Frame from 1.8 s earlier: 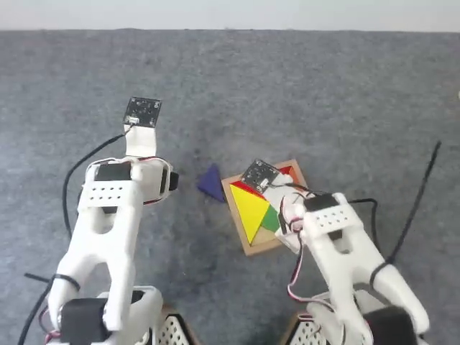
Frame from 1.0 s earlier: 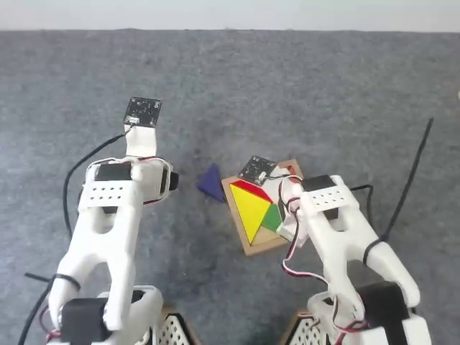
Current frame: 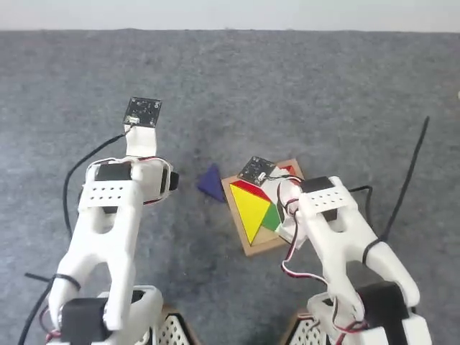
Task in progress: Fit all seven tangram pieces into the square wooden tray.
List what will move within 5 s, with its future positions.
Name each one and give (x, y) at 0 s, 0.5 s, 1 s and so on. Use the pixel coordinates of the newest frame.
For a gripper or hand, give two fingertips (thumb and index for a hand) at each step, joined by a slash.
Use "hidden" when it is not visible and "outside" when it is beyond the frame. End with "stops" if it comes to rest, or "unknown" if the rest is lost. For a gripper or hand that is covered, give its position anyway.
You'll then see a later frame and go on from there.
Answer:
right gripper: (290, 230)/(300, 219) (292, 231)/(301, 220) (296, 229)/(305, 218) (292, 234)/(301, 223) (288, 237)/(297, 227) (286, 236)/(295, 226) (285, 235)/(294, 225) (284, 233)/(293, 223) (279, 242)/(287, 232) (279, 242)/(287, 233) (278, 244)/(286, 236)

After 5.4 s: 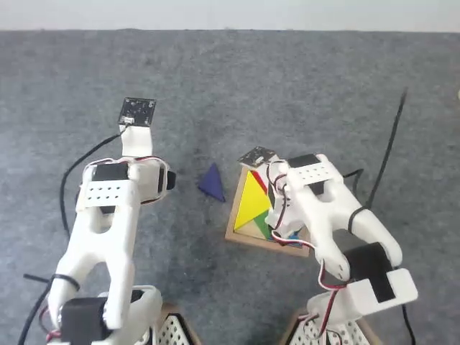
square wooden tangram tray: (274, 210) (283, 205) (283, 205) (283, 205) (281, 206) (277, 208) (273, 209) stops
small light blue triangle: (285, 239) (293, 234) (293, 234) (293, 234) (289, 235) (283, 237) (278, 239) (275, 239) (275, 239) (275, 239) hidden
left gripper: (134, 176)/(152, 178) (134, 176)/(152, 178) (134, 176)/(152, 178) (134, 176)/(152, 178) (134, 174)/(153, 176) (134, 171)/(156, 173) (135, 168)/(159, 170) (143, 167)/(169, 169) (156, 166)/(184, 169) (170, 166)/(200, 169) (170, 168)/(200, 171)
right gripper: (282, 244)/(289, 236) (295, 239)/(301, 232) (296, 234)/(303, 227) (297, 229)/(305, 221) (298, 223)/(306, 216) (300, 217)/(308, 211) (301, 211)/(310, 206) (313, 207)/(322, 203) (332, 204)/(341, 201) (351, 201)/(360, 200) (351, 201)/(360, 200)
human hand: outside outside outside outside outside outside outside outside outside (90, 296)/(119, 316) (149, 275)/(174, 288)

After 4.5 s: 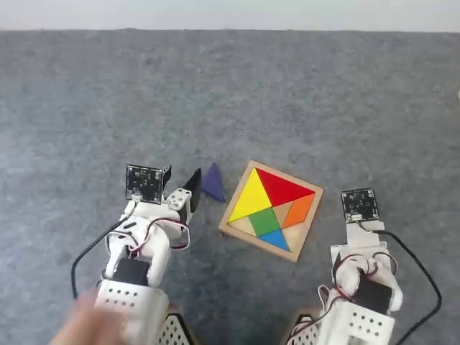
small light blue triangle: (275, 239) hidden hidden hidden (232, 243) stops
left gripper: (170, 166)/(200, 169) (170, 168)/(200, 171) (171, 171)/(200, 173) (171, 173)/(201, 175) (172, 172)/(201, 175) (172, 172)/(201, 175) (172, 172)/(201, 175) (171, 176)/(200, 179) (167, 182)/(192, 186) (167, 190)/(187, 196) (147, 196)/(167, 201)
right gripper: (351, 201)/(360, 200) (351, 201)/(360, 200) (351, 201)/(360, 200) (351, 201)/(360, 200) (351, 201)/(360, 200) (351, 201)/(360, 200) (351, 201)/(360, 200) (348, 202)/(357, 200) (329, 203)/(341, 198) (310, 200)/(327, 190) (241, 228)/(255, 208)
human hand: (90, 296)/(119, 316) (149, 275)/(174, 288) (209, 254)/(230, 259) (269, 233)/(285, 231) (245, 243)/(256, 243) (240, 257)/(260, 251) outside outside outside outside outside

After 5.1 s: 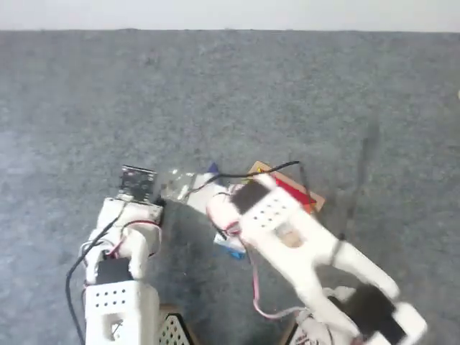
small light blue triangle: (229, 245) hidden hidden hidden (247, 242) (250, 237) (253, 236) (252, 235) (251, 230) (251, 222) (251, 222)
left gripper: (142, 197)/(162, 201) (110, 188)/(133, 188) (109, 201)/(130, 200) (108, 208)/(128, 208) stops
right gripper: (225, 236)/(238, 214) (225, 250)/(237, 229) (229, 252)/(239, 232) (235, 252)/(243, 234) (240, 247)/(248, 231) (242, 241)/(251, 226) (246, 240)/(255, 225) (247, 241)/(256, 225) (247, 233)/(258, 217) (248, 215)/(261, 200) (254, 216)/(265, 203)

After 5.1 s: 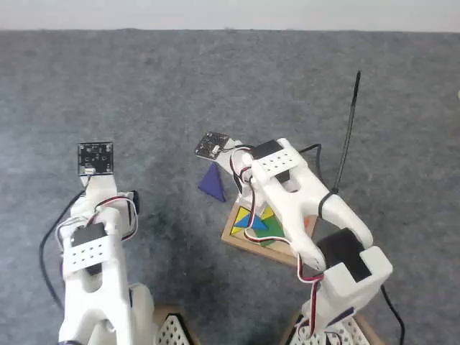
small light blue triangle: (251, 222) (251, 231) (250, 231) (248, 232) (246, 236) stops
left gripper: (108, 208)/(128, 208) (108, 208)/(128, 208) (107, 207)/(128, 207) (107, 206)/(127, 206) (107, 206)/(127, 206) (107, 206)/(127, 206) (107, 206)/(127, 206) (107, 206)/(127, 206) (111, 205)/(132, 205) (130, 201)/(153, 204) (149, 197)/(175, 203)
right gripper: (255, 218)/(266, 204) (254, 225)/(263, 213) (258, 227)/(267, 216) (261, 229)/(270, 219) (260, 233)/(268, 223) (259, 237)/(268, 229) (260, 237)/(268, 230) (258, 237)/(267, 229) (257, 237)/(265, 228) (294, 234)/(303, 227) (331, 230)/(340, 226)

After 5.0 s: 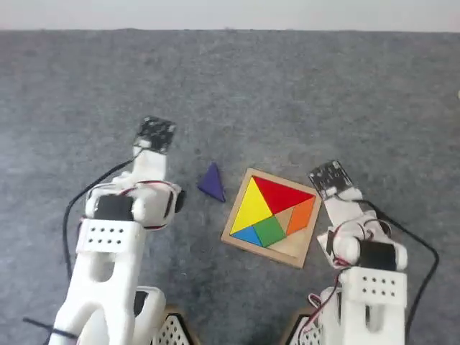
dark purple triangle: (212, 184) (212, 184) (212, 185) (211, 190) (211, 192) (211, 194) (210, 193) (209, 193) (207, 193) stops
left gripper: (149, 197)/(175, 203) (176, 185)/(206, 193) (194, 179)/(227, 187) (193, 184)/(232, 194) (195, 187)/(227, 198) (196, 188)/(224, 198) (195, 181)/(217, 189) (194, 178)/(214, 186) (194, 180)/(214, 191) (193, 182)/(214, 196) (191, 181)/(206, 188)
right gripper: (331, 230)/(340, 226) (343, 232)/(351, 229) (350, 227)/(359, 226) stops

